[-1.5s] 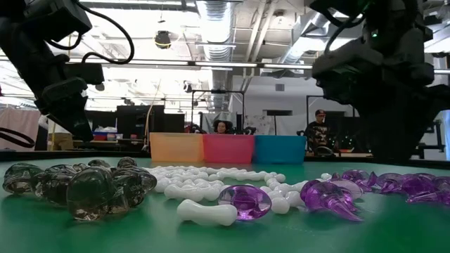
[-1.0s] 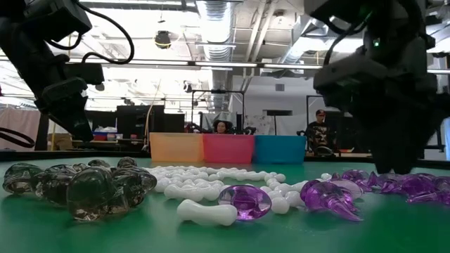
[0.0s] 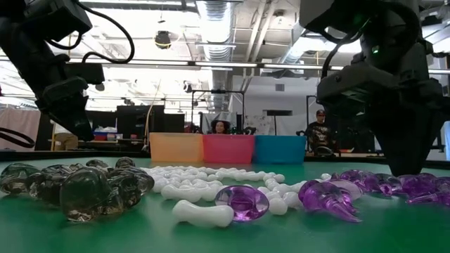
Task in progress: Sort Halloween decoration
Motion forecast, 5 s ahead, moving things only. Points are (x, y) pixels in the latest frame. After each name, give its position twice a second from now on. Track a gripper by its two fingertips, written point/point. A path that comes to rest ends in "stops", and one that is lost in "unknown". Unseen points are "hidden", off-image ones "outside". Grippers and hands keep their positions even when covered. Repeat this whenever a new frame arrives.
robot's left gripper: (87, 137)/(91, 137) (88, 136)/(92, 136) (92, 134)/(96, 134) (92, 133)/(96, 134) (92, 133)/(96, 134) (92, 133)/(96, 134) (93, 133)/(96, 134) (93, 133)/(97, 133) (94, 133)/(98, 133) (95, 132)/(99, 132) (100, 129)/(105, 129)
robot's right gripper: (412, 188)/(413, 188) (344, 137)/(345, 137) (276, 117)/(276, 117) (285, 114)/(286, 114) (284, 113)/(290, 115) (261, 98)/(266, 103) outside outside outside outside outside

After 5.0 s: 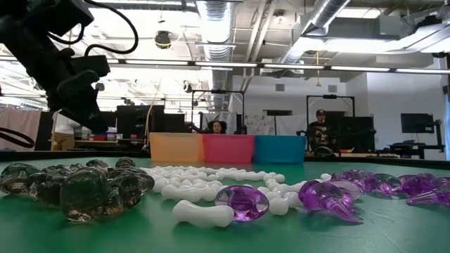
robot's right gripper: outside outside outside outside (380, 85)/(390, 98) (433, 109)/(435, 121) (441, 135)/(438, 140) (315, 122)/(311, 128) (326, 121)/(301, 129) (327, 135)/(302, 138) (339, 156)/(307, 155)

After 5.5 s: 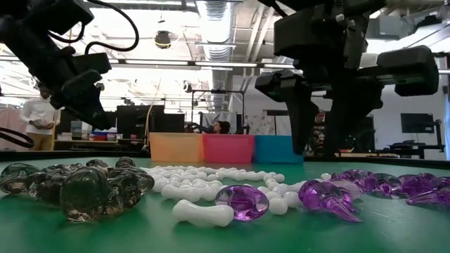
white toy bone: (328, 177) (326, 178) (327, 178) (327, 178) (324, 177) (300, 173) (258, 168) (224, 165) (201, 163) (188, 162) (184, 162)
robot's right gripper: (327, 157)/(298, 153) (335, 170)/(305, 164) (347, 190)/(314, 183) (334, 180)/(322, 178) (329, 178)/(325, 178) (295, 145)/(293, 145) (282, 136)/(279, 137) (239, 131)/(232, 131) (198, 140)/(196, 138) (181, 131)/(182, 129) (165, 137)/(169, 135)

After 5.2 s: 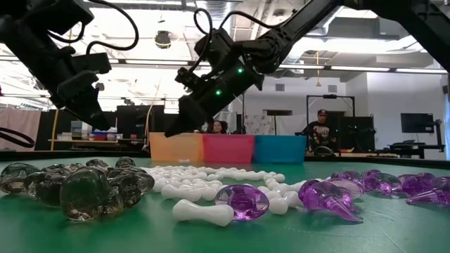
pink plastic bin: (229, 149) (229, 149) (229, 137) (230, 125) (227, 124) (228, 124) (228, 131) (229, 144) (230, 149) stops
robot's right gripper: (165, 132)/(170, 131) (165, 144)/(171, 142) (177, 159)/(183, 156) (186, 170)/(192, 168) (185, 115)/(190, 117) (221, 86)/(225, 86) (225, 97)/(229, 96) (221, 95)/(224, 97) (182, 122)/(183, 122) (173, 144)/(175, 144) (172, 150)/(175, 149)

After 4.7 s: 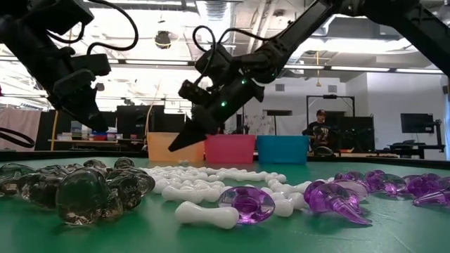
white toy bone: (228, 171) (228, 171) (228, 171) (228, 171) (228, 171) (228, 170) (231, 163) (245, 142) (269, 116) (283, 100) hidden
robot's right gripper: (169, 148)/(172, 148) (162, 136)/(165, 135) (221, 129)/(218, 137) (236, 162)/(230, 161) (229, 171)/(224, 170) (227, 172)/(225, 171) (231, 170)/(231, 170) (239, 129)/(239, 129) (272, 93)/(273, 93) (281, 118)/(281, 118) (282, 126)/(284, 126)

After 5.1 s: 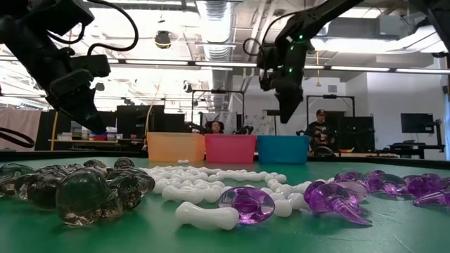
white toy bone: (210, 171) (210, 171) (210, 171) (210, 171) (210, 171) (210, 171) (213, 170) (219, 167) (243, 124) hidden hidden
robot's right gripper: (282, 121)/(284, 122) (274, 55)/(274, 62) (228, 61)/(229, 67) (219, 126)/(221, 129) (207, 153)/(211, 155) (208, 171)/(212, 171) (215, 179)/(217, 178) (221, 165)/(221, 165) (244, 123)/(244, 123) (279, 111)/(279, 111) (284, 119)/(285, 119)

